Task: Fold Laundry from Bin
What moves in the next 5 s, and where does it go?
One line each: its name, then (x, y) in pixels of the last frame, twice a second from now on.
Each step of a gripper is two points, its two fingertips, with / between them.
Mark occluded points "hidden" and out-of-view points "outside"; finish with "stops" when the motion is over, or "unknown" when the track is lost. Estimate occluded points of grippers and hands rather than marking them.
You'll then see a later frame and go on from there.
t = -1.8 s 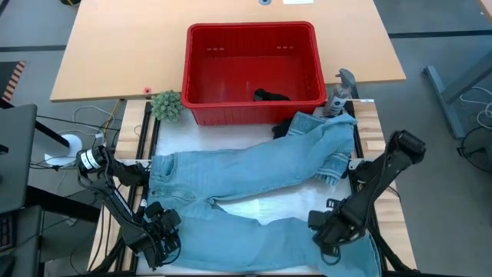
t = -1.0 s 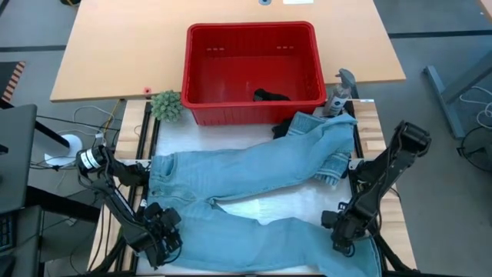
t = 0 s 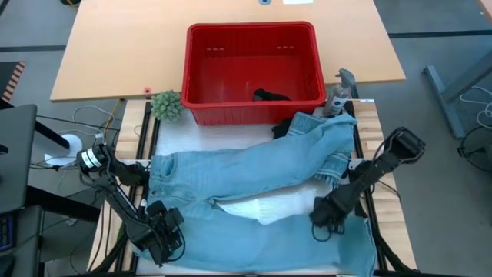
robot's left gripper: (168, 215)/(175, 227) (168, 215)/(175, 226) (185, 200)/(194, 210) (182, 179)/(192, 183) (167, 177)/(177, 180) (164, 179)/(174, 182) (164, 179)/(174, 182) (167, 174)/(178, 178) (205, 180)/(213, 187) (219, 216)/(225, 225) (216, 225)/(223, 234)
robot's right gripper: (340, 212)/(340, 212) (339, 210)/(339, 207) (317, 198)/(319, 190) (298, 192)/(300, 186) (301, 194)/(303, 188) (314, 220)/(316, 213) (331, 225)/(333, 218) (335, 226)/(336, 221) (315, 217)/(316, 211) (294, 213)/(294, 208) (294, 217)/(294, 211)

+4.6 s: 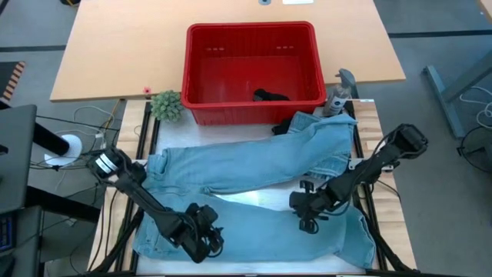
robot's left gripper: (217, 219)/(224, 228) (215, 226)/(222, 235) (211, 232)/(217, 241) (209, 235)/(216, 244) (212, 235)/(219, 244) (223, 227)/(229, 238) (223, 217)/(230, 227) (222, 216)/(229, 225) (223, 211)/(231, 219) stops
robot's right gripper: (294, 214)/(294, 208) (295, 214)/(295, 209) (299, 204)/(300, 199) (299, 203)/(300, 198) (296, 193)/(297, 188) (273, 212)/(273, 207) (247, 219)/(246, 214) (238, 219)/(236, 214) (235, 215)/(234, 212) (241, 223)/(240, 221) (244, 223)/(243, 221)

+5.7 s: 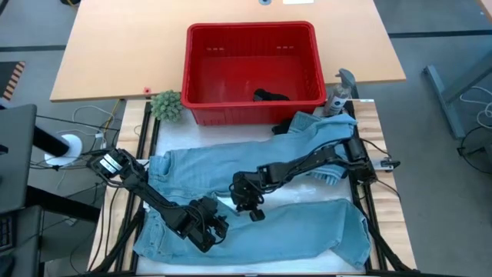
robot's right gripper: (238, 213)/(237, 210) (237, 218)/(236, 215) (237, 216)/(236, 214) (239, 220)/(237, 217) (240, 202)/(239, 199) (234, 207)/(233, 205) (237, 218)/(237, 217) (236, 196)/(236, 195) (251, 206)/(251, 205) (270, 220)/(270, 219) (266, 217)/(266, 217)

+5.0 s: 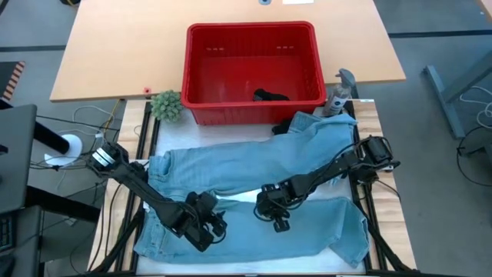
robot's left gripper: (218, 204)/(226, 212) (207, 155)/(215, 162) (194, 125)/(202, 134) (202, 127)/(207, 136) (190, 131)/(195, 139) (190, 138)/(193, 146) (186, 147)/(189, 154) (180, 144)/(184, 153) (181, 146)/(184, 155) (181, 155)/(184, 161) (183, 157)/(184, 157)
robot's right gripper: (266, 218)/(266, 217) (278, 193)/(277, 191) (314, 140)/(317, 130) (330, 116)/(335, 105) (331, 118)/(334, 107) (328, 123)/(330, 111) (327, 123)/(328, 112) (326, 123)/(327, 112) (326, 123)/(327, 112) (327, 123)/(328, 112) (325, 127)/(325, 118)

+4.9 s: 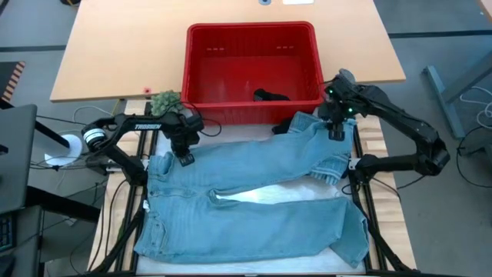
light blue jeans: (251, 198) (251, 196) (251, 192) (248, 189) (247, 187) (248, 190) (250, 195) (252, 194) (253, 199) (255, 208) (256, 214)
robot's left gripper: (184, 157)/(184, 157) (183, 152)/(183, 152) (183, 144)/(183, 144) (176, 138)/(176, 138) (170, 140)/(170, 140) (171, 147)/(171, 147) (173, 152)/(173, 152) (173, 153)/(173, 153) (174, 158)/(174, 158) (177, 165)/(177, 165) (180, 169)/(180, 169)
robot's right gripper: (324, 128)/(325, 118) (328, 120)/(328, 120) (334, 112)/(334, 111) (339, 130)/(339, 130) (332, 134)/(333, 133) (324, 156)/(324, 156) (342, 181)/(342, 180) (346, 153)/(346, 153) (353, 176)/(353, 176) (381, 197)/(381, 197) (395, 194)/(395, 193)

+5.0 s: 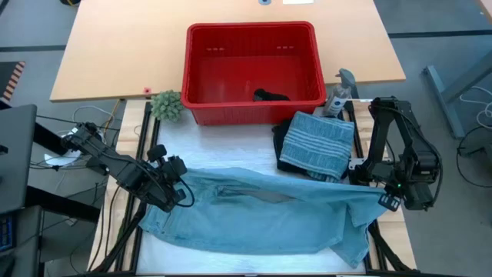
light blue jeans: (256, 214) (257, 217) (256, 222) (253, 230) (251, 237) stops
robot's left gripper: (180, 168)/(180, 168) (173, 189)/(173, 189) (164, 219)/(164, 219) (164, 248)/(164, 248) (164, 261)/(163, 263) (163, 269)/outside (171, 275)/outside (173, 262)/(171, 273) (173, 262)/(171, 273) (172, 260)/(170, 270) (163, 261)/(163, 261)
robot's right gripper: (395, 194)/(395, 193) (395, 200)/(395, 199) (390, 207)/(390, 207) (390, 207)/(390, 207) (390, 207)/(391, 207) (393, 207)/(393, 207) (394, 208)/(395, 207) (392, 211)/(393, 209) (389, 219)/(396, 205) stops

